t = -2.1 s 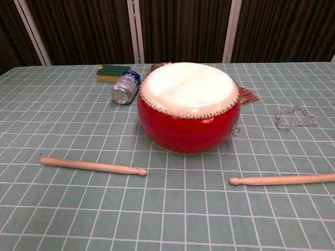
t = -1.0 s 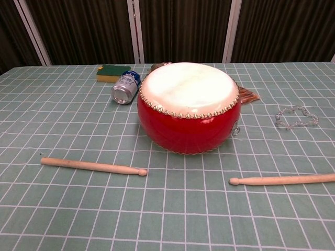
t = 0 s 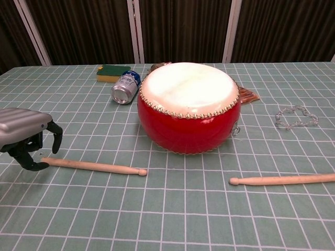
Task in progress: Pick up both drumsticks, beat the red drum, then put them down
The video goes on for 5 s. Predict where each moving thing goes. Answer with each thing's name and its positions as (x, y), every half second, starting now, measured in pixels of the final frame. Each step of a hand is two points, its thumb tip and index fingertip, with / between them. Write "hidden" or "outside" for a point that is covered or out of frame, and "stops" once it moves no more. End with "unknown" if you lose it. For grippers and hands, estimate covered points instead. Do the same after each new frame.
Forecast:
wooden drumstick: (94, 166) (94, 166) (94, 167) (90, 163) (71, 130) (36, 90) (30, 86) (30, 89) (30, 91) (30, 92) (31, 95)
left robot hand: (48, 165)/(54, 152) (58, 167)/(65, 154) (62, 171)/(67, 159) (60, 164)/(63, 155) (45, 141)/(47, 132) outside outside outside outside outside outside
right robot hand: outside outside outside outside outside outside (334, 178)/(319, 159) (325, 178)/(314, 163) (318, 180)/(310, 167) (316, 183)/(310, 171) (326, 181)/(325, 172)

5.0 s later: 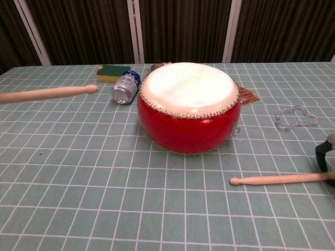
wooden drumstick: (31, 95) (31, 97) (31, 95) (33, 86) (51, 47) (86, 30) (109, 21) (117, 17) (115, 17) (115, 12) (109, 25)
wooden drumstick: (291, 179) (294, 178) (295, 160) (300, 136) (319, 69) (303, 45) (270, 60) (254, 82) (254, 67) (245, 32) (251, 78)
left robot hand: outside outside outside outside (10, 58)/(11, 43) (52, 37)/(53, 23) (76, 28)/(76, 14) (84, 24)/(84, 11) (82, 24)/(82, 10) (81, 20)/(80, 6) (75, 31)/(76, 18)
right robot hand: (326, 181)/(325, 172) (332, 185)/(333, 175) outside outside outside outside (312, 72)/(316, 61) (294, 91)/(295, 81) (292, 78)/(295, 68) (282, 50)/(287, 39) (285, 87)/(286, 77)

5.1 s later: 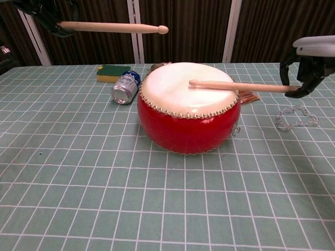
wooden drumstick: (108, 28) (133, 22) (159, 34) (158, 63) (134, 89) hidden hidden hidden hidden hidden (155, 49)
wooden drumstick: (252, 87) (280, 44) (297, 35) (306, 35) (306, 33) (286, 26) (257, 36) (266, 72) (292, 62) (310, 37) (322, 37)
left robot hand: (74, 33)/(75, 20) (95, 28)/(97, 14) (124, 38)/(125, 25) (126, 68)/(129, 56) (115, 62)/(118, 53) (132, 7)/(133, 0) outside (101, 5)/(100, 0) (111, 5)/(110, 0) (129, 17)/(129, 8) (123, 58)/(125, 46)
right robot hand: (285, 95)/(286, 85) (313, 52)/(318, 41) outside outside outside outside (293, 45)/(297, 33) (298, 77)/(297, 66) outside outside outside

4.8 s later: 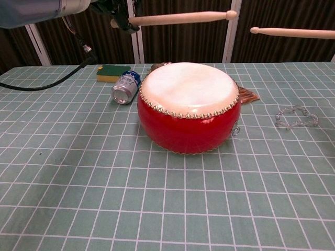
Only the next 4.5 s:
wooden drumstick: (173, 19) (135, 83) (137, 58) (94, 59) (77, 103) (101, 150) (118, 166) (127, 164) stops
wooden drumstick: (318, 34) (327, 41) (329, 44) (332, 77) (334, 127) (334, 165) hidden (333, 156) (328, 174) (329, 173)
left robot hand: (139, 29)/(139, 15) (105, 92)/(108, 81) (105, 65)/(107, 52) (61, 73)/(62, 58) (47, 115)/(47, 102) (68, 155)/(70, 144) (82, 165)/(89, 150) (82, 172)/(99, 140) (47, 156)/(69, 111) (10, 146)/(37, 81)

